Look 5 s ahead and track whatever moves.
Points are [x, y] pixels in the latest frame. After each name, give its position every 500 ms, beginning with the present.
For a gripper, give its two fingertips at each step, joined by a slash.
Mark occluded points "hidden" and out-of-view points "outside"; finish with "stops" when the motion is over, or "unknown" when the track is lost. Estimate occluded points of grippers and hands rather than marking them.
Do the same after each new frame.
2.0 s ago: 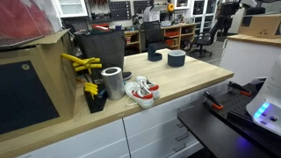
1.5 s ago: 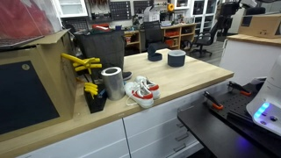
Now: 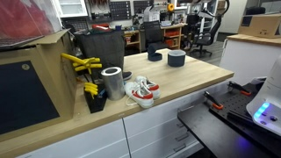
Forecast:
gripper: [192, 40]/[186, 41] [179, 42]/[174, 43] [174, 43]/[169, 44] [173, 41]/[167, 43] [172, 40]/[166, 42] [165, 45]/[160, 48] [161, 51]/[157, 53] [159, 54]/[156, 57] [158, 58]/[156, 61] [156, 62]/[155, 62] [155, 64]/[155, 65]

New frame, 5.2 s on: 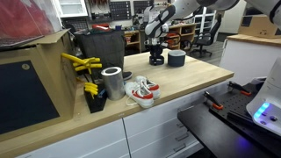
dark blue hinged flip lid: [156, 56] [159, 59] [162, 61] [167, 63] stops
gripper: [155, 66]/[155, 66] [159, 69]/[159, 69] [162, 71]/[162, 71] [169, 74]/[171, 75] [163, 63]/[167, 66] [162, 48]/[167, 50] [169, 39]/[173, 41] [174, 46]/[178, 48] [177, 53]/[182, 55] [179, 56]/[183, 57] [182, 58]/[183, 59]

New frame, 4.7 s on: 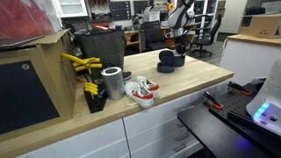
dark blue container with pale rim: [176, 58] [179, 58] [183, 59] [185, 59] stops
gripper: [180, 57]/[183, 58] [183, 57]/[184, 57] [188, 57]/[188, 57] [190, 57]/[190, 57] [188, 56]/[193, 57] [177, 46]/[182, 49] [169, 45]/[170, 49] [164, 49]/[161, 53] [164, 53]/[157, 56] [162, 54]/[152, 56] [156, 56]/[146, 58]

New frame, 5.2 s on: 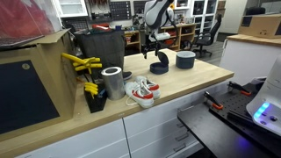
dark blue hinged flip lid: [160, 64] [160, 64] [160, 64] [160, 64] [160, 64] [160, 64] [160, 64] [159, 61] [162, 54] [169, 45] [174, 41]
gripper: [155, 56]/[146, 58] [158, 46]/[148, 48] [168, 47]/[160, 49] [173, 49]/[166, 53] [172, 51]/[165, 55] [167, 54]/[161, 58] [163, 56]/[161, 57] [162, 55]/[161, 55] [164, 45]/[163, 46] [170, 36]/[170, 36] [173, 33]/[173, 34]

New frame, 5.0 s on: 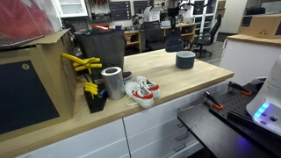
dark blue hinged flip lid: [174, 41] [177, 40] [180, 40] [185, 42] [186, 43] [187, 45] [186, 43] [185, 45] [183, 46] [180, 46] [178, 45]
gripper: [173, 33]/[173, 34] [175, 32]/[175, 33] [178, 33]/[178, 33] [183, 35]/[183, 35] [187, 37]/[187, 37] [186, 39]/[186, 39] [185, 36]/[185, 36] [184, 38]/[184, 38] [182, 39]/[182, 40] [178, 39]/[178, 39] [176, 39]/[177, 39]

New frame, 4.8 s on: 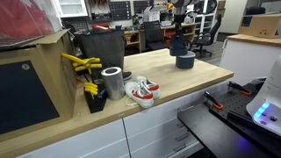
dark blue hinged flip lid: [178, 46] [177, 44] [180, 41] [183, 39] [186, 44] [186, 48] stops
gripper: [177, 39]/[177, 39] [176, 37]/[176, 37] [179, 34]/[180, 34] [182, 32]/[182, 32] [184, 31]/[185, 31] [182, 28]/[182, 30] [181, 31]/[177, 32] [179, 31]/[171, 32] [184, 28]/[174, 29] [188, 30]/[176, 31] [190, 32]/[177, 33]

